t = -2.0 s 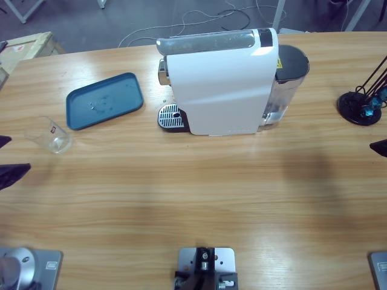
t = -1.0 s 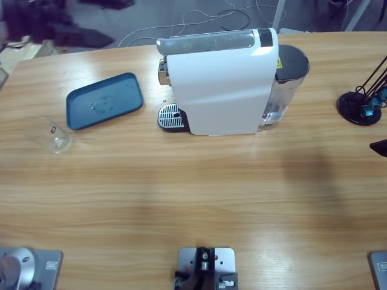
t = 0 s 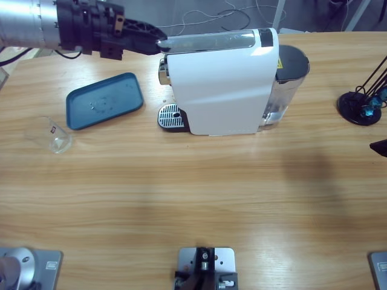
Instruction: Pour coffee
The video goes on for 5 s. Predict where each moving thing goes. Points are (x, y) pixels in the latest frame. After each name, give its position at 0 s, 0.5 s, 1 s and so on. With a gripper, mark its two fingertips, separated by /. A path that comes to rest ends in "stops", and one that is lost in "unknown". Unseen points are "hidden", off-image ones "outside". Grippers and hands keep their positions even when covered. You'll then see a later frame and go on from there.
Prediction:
silver coffee machine lid: (206, 42) (215, 32) (249, 11) stops
purple coffee capsule: hidden hidden hidden hidden hidden hidden hidden hidden (312, 21) (166, 6) (178, 27)
left gripper: (167, 38)/(164, 48) (156, 24)/(154, 29) (108, 15)/(116, 25) (52, 82)/(91, 109) (51, 84)/(89, 111) (52, 89)/(90, 115) (54, 92)/(91, 119) (56, 95)/(93, 121) (48, 98)/(85, 124) (38, 96)/(74, 124) (41, 98)/(77, 126)
right gripper: (386, 115)/(369, 145) (386, 115)/(369, 145) outside outside outside outside outside outside (314, 13)/(302, 41) (171, 4)/(172, 21) (179, 26)/(183, 41)

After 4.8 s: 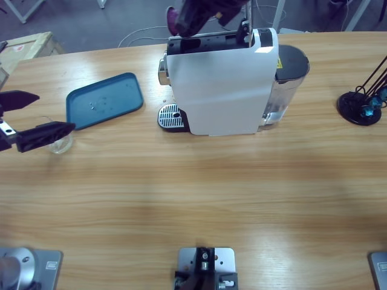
silver coffee machine lid: (249, 11) (249, 11) (249, 11) (249, 11) (245, 11) (229, 15) (204, 28) (204, 35) (204, 36) (204, 37) (205, 40)
purple coffee capsule: (176, 21) (182, 35) hidden hidden hidden hidden hidden hidden hidden hidden hidden
right gripper: (177, 20)/(181, 36) (182, 35)/(184, 48) (184, 36)/(184, 51) (238, 14)/(238, 26) outside outside (178, 19)/(182, 26) (181, 29)/(183, 36) (186, 32)/(188, 39) (191, 34)/(193, 41) (188, 61)/(191, 70)

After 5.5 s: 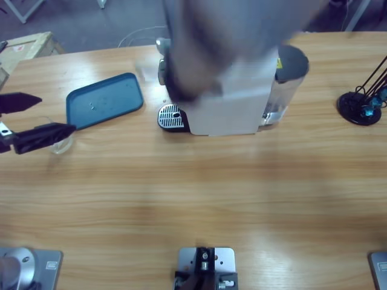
clear glass cup: (49, 135) (49, 135) (49, 135) (49, 135) (56, 131) (68, 124) (79, 117) (126, 100) (158, 107) (163, 105) (164, 104)
left gripper: (42, 100)/(77, 127) (42, 100)/(77, 127) (0, 92)/(18, 108) (19, 107)/(40, 122) (37, 111)/(59, 128) (54, 106)/(77, 128) (71, 101)/(94, 128) (126, 85)/(140, 114) (160, 92)/(169, 120) (167, 90)/(175, 117) (154, 80)/(168, 111)
right gripper: (186, 88)/(189, 99) outside (311, 15)/(272, 59) (359, 80)/(310, 113) (380, 107)/(331, 138) (383, 110)/(341, 142) (386, 113)/(351, 146) (386, 114)/(366, 147) (386, 108)/(378, 140) (386, 106)/(379, 138) (386, 102)/(379, 133)

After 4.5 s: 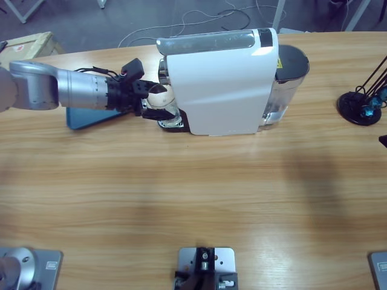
left gripper: (167, 90)/(175, 117) (154, 80)/(168, 111) (138, 84)/(155, 114) (120, 96)/(139, 125) (102, 108)/(122, 136) (99, 111)/(120, 138) (100, 112)/(121, 139) (102, 113)/(123, 141) (105, 114)/(125, 143) (105, 119)/(124, 149) (101, 124)/(120, 155)
right gripper: (386, 106)/(379, 138) (386, 102)/(379, 133) (361, 82)/(354, 107) (317, 53)/(313, 68) (273, 23)/(272, 29) (264, 18)/(264, 23) (265, 20)/(264, 24) (265, 14)/(265, 18) (260, 5)/(260, 9) (258, 6)/(258, 10) (277, 30)/(271, 44)

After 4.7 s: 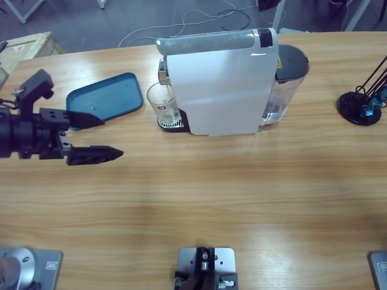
left gripper: (105, 123)/(124, 153) (99, 125)/(118, 156) (93, 127)/(111, 159) (88, 128)/(107, 162) (90, 130)/(108, 164) (96, 133)/(115, 164) (99, 133)/(118, 164) (102, 123)/(121, 154) (109, 103)/(129, 132) (116, 82)/(136, 111) (132, 74)/(150, 103)
right gripper: (259, 7)/(259, 11) (289, 46)/(279, 65) (319, 85)/(299, 120) (343, 116)/(315, 163) (343, 116)/(316, 163) (343, 120)/(314, 166) (341, 115)/(312, 161) (340, 112)/(312, 159) (340, 113)/(311, 159) (340, 113)/(311, 158) (338, 114)/(307, 157)

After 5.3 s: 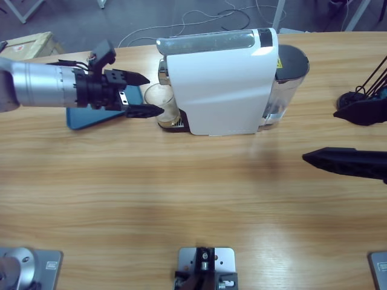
clear glass cup: (162, 105) (156, 104) (153, 101) (153, 100) (156, 103) (159, 105) stops
left gripper: (150, 82)/(164, 111) (157, 81)/(171, 111) (156, 85)/(172, 115) (155, 89)/(174, 121) (162, 96)/(177, 128) (165, 98)/(179, 130) (164, 92)/(178, 126) (163, 87)/(177, 121) (162, 84)/(176, 117) (159, 86)/(175, 116) (156, 88)/(174, 114)
right gripper: (333, 115)/(302, 156) (331, 116)/(300, 157) (328, 116)/(297, 156) (325, 116)/(293, 155) (323, 119)/(291, 157) (321, 121)/(289, 157) (321, 119)/(289, 155) (320, 118)/(288, 153) (318, 117)/(286, 153) (316, 119)/(284, 154) (313, 121)/(281, 155)

